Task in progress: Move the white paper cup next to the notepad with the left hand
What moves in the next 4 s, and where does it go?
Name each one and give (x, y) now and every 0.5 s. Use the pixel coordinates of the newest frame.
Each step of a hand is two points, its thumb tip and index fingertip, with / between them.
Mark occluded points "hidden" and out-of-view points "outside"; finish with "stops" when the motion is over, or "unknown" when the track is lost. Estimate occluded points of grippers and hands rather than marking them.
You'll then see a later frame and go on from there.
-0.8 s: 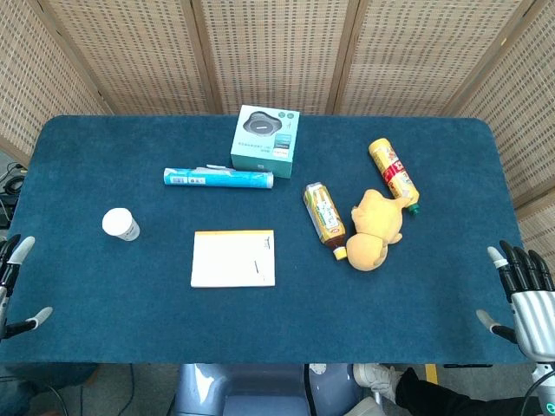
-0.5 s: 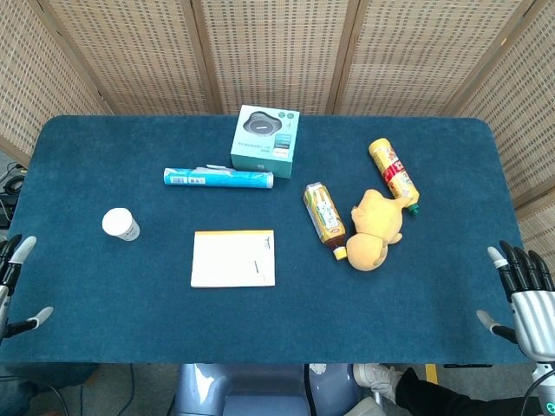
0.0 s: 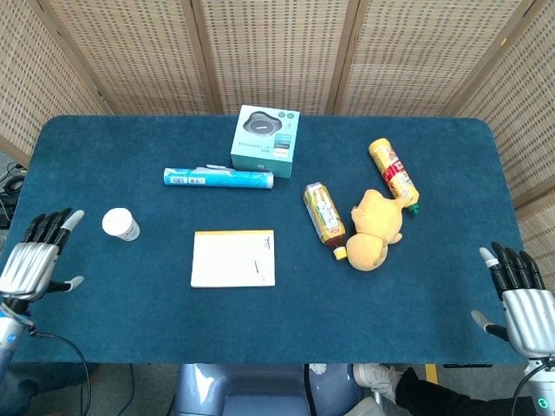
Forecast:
white paper cup: (121, 224) (121, 224) (121, 224) (119, 227) (146, 243) (169, 252) (175, 250) stops
left robot hand: (81, 278)/(82, 212) (115, 254)/(125, 195) (121, 243)/(133, 202) (121, 241)/(127, 212) (145, 257)/(155, 229) (169, 264)/(179, 238) (180, 268)/(200, 224) (147, 267)/(157, 209) (112, 265)/(109, 198)

